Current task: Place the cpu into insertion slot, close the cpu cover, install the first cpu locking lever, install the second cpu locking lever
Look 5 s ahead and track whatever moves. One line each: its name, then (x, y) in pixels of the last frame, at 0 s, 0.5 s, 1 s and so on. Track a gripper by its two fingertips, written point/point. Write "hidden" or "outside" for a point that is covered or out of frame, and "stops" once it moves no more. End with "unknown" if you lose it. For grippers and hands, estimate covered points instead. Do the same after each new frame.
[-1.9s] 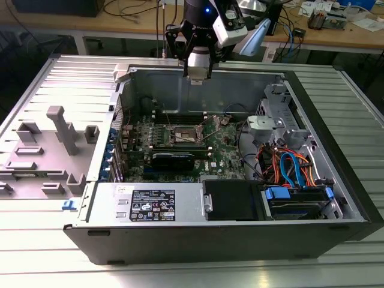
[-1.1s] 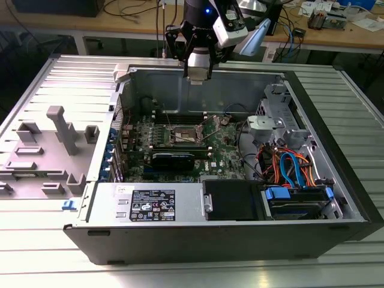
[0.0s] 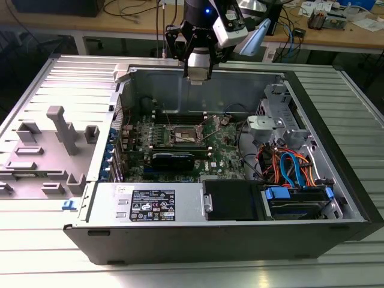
gripper: (207, 77)/(187, 75) (207, 77)/(187, 76) (208, 78)/(188, 76) (208, 79)/(188, 77) (208, 80)/(188, 77) (208, 81)/(189, 77) (209, 82)/(189, 77) stops

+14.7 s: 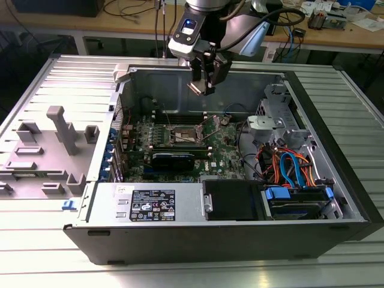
silver CPU chip: (201, 86) (201, 88) (201, 89) (201, 91) (202, 93) (202, 93) (202, 93) (202, 94) (202, 95) stops
gripper: (208, 93)/(197, 83) (208, 94)/(198, 83) (207, 96)/(199, 85) (206, 99)/(200, 87) (206, 101)/(200, 89) (206, 101)/(200, 89) (206, 101)/(200, 89) (206, 101)/(200, 89) (205, 102)/(200, 90) (205, 104)/(201, 91) (204, 105)/(201, 92)

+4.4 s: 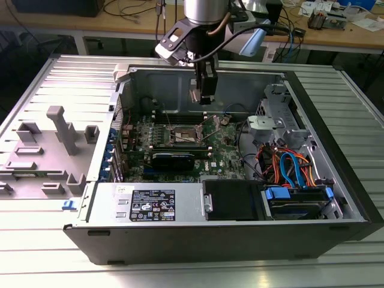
silver CPU chip: (202, 95) (201, 97) (200, 99) (200, 100) (198, 102) (196, 105) (193, 107) (191, 110) (190, 113) stops
gripper: (205, 103)/(201, 91) (204, 105)/(201, 92) (201, 106)/(200, 93) (202, 107)/(200, 95) (199, 110)/(198, 98) (197, 113)/(195, 100) (193, 115)/(192, 103) (192, 118)/(191, 106) (191, 120)/(190, 108) (190, 124)/(189, 112) (190, 124)/(189, 112)

